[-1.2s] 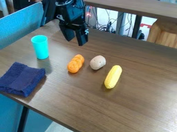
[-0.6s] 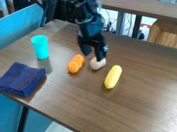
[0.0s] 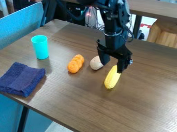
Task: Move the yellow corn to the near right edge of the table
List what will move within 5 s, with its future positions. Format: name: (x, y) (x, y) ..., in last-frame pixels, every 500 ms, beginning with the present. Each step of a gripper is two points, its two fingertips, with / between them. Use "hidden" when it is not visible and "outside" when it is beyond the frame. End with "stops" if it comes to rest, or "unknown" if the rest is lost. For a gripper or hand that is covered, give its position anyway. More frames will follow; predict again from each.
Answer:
yellow corn cob: (113, 77) (113, 77) (113, 77) (115, 74) (118, 72) (132, 94) (148, 123) (152, 128) (151, 127) (150, 125) (151, 125)
robot gripper: (105, 65)/(120, 73) (105, 69)/(121, 78) (105, 74)/(122, 83) (108, 73)/(123, 81) (110, 72)/(124, 80) (125, 93)/(141, 102) (141, 120)/(158, 131) (145, 125)/(162, 131) (141, 127)/(162, 131) (138, 120)/(161, 130) (132, 87)/(156, 93)

